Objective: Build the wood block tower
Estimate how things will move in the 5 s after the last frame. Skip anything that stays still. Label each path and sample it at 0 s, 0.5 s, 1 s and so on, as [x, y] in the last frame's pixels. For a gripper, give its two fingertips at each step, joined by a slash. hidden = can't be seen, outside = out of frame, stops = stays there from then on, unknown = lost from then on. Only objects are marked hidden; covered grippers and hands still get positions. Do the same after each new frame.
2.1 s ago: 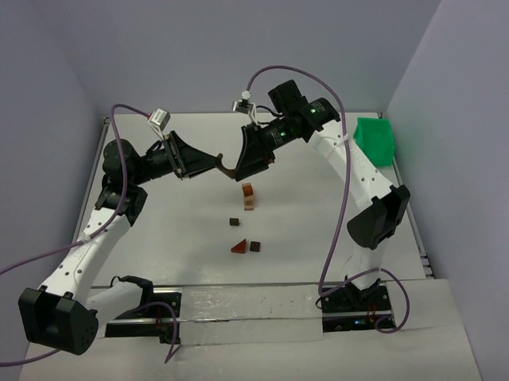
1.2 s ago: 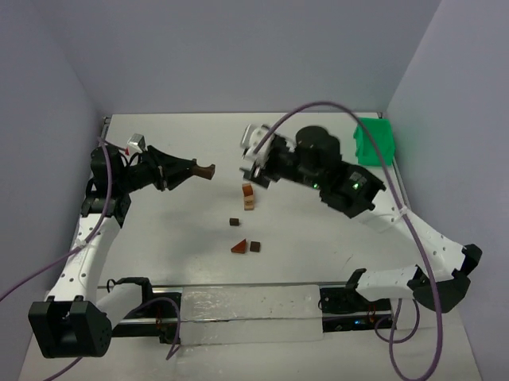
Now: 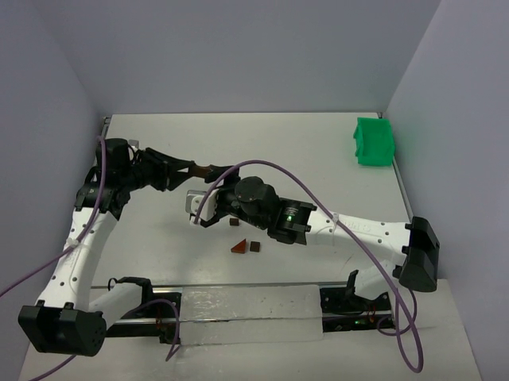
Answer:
brown arch block: [200, 171] [203, 171] [204, 171] [204, 171] [204, 171] hidden [244, 160] [259, 152] hidden hidden hidden
robot's left gripper: [193, 172]/[194, 163] [195, 173]/[196, 164] [194, 173]/[195, 164] [194, 173]/[195, 164] [195, 173]/[196, 164] [194, 183]/[198, 155] [155, 174]/[159, 146] [131, 173]/[143, 150] [113, 182]/[133, 162] [116, 188]/[137, 171] [118, 187]/[139, 170]
robot's right gripper: [205, 194]/[209, 167] [200, 193]/[201, 169] [200, 184]/[201, 171] [204, 182]/[206, 160] [206, 175]/[206, 164] [208, 178]/[209, 167] [242, 172]/[248, 163] [257, 160]/[266, 159] [247, 175]/[257, 174] [244, 184]/[253, 182] [242, 187]/[251, 186]

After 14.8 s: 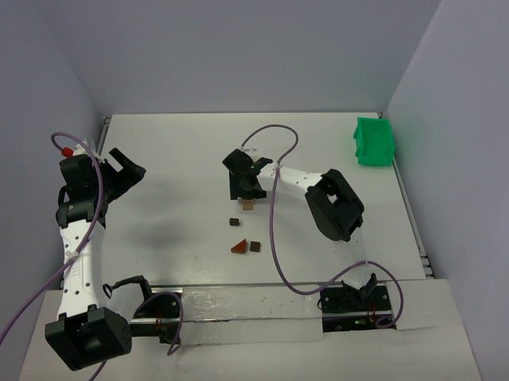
small dark brown cube: [234, 221] [234, 221] [234, 221] [234, 221] [234, 221] [234, 221] hidden [227, 225] [219, 218] [213, 212] hidden
robot's left gripper: [122, 185]/[143, 169] [122, 185]/[143, 169] [122, 185]/[143, 169] [125, 185]/[146, 171] [138, 181]/[158, 175] [139, 181]/[159, 175] [139, 181]/[159, 176] [139, 181]/[159, 176] [158, 186]/[173, 198] [193, 201]/[203, 217] [205, 200]/[215, 215]
robot's right gripper: [238, 198]/[256, 197] [235, 199]/[258, 196] [229, 186]/[255, 183] [235, 190]/[260, 178] [235, 212]/[240, 205] [229, 216]/[232, 210] [231, 226]/[236, 215] [230, 225]/[232, 222] [213, 205]/[215, 204] [212, 208]/[214, 209] [212, 208]/[213, 209]

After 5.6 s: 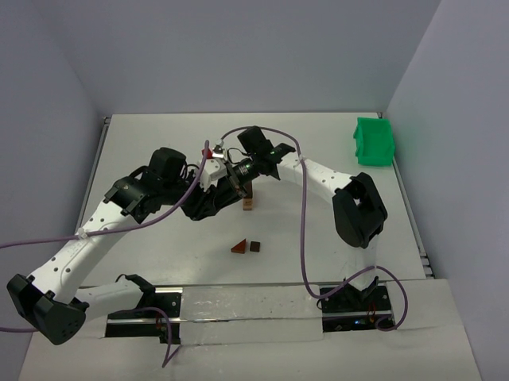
robot's left gripper: [210, 204]/[216, 212] [211, 203]/[216, 210] [216, 196]/[221, 204] [242, 170]/[243, 178] [246, 173]/[247, 179] [246, 178]/[246, 184] stops
robot's right gripper: [212, 208]/[213, 209] [208, 203]/[217, 210] [246, 156]/[256, 165] [277, 151]/[292, 154] [294, 152]/[314, 153] [305, 149]/[326, 151] stops

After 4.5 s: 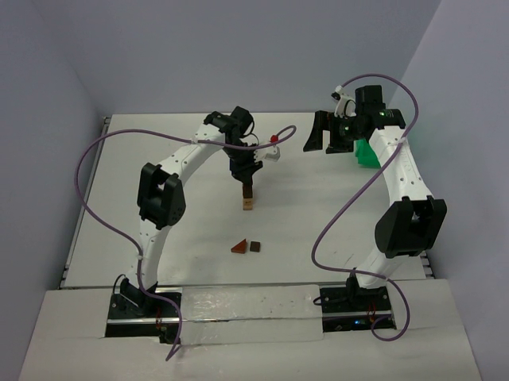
robot's left gripper: [248, 178]/[248, 184] [248, 178]/[248, 184] [247, 178]/[247, 185] [247, 175]/[248, 188] [243, 158]/[244, 177] [182, 139]/[200, 154] [159, 147]/[179, 154] [160, 149]/[178, 155] [160, 149]/[178, 155] [156, 147]/[175, 150] [136, 145]/[161, 141]
robot's right gripper: [305, 149]/[326, 151] [305, 149]/[326, 151] [305, 149]/[325, 151] [304, 149]/[325, 151] [302, 158]/[321, 157] [273, 222]/[281, 209] [260, 242]/[267, 229] [252, 249]/[257, 235] [253, 250]/[256, 241] [250, 231]/[255, 225] [245, 193]/[254, 191]

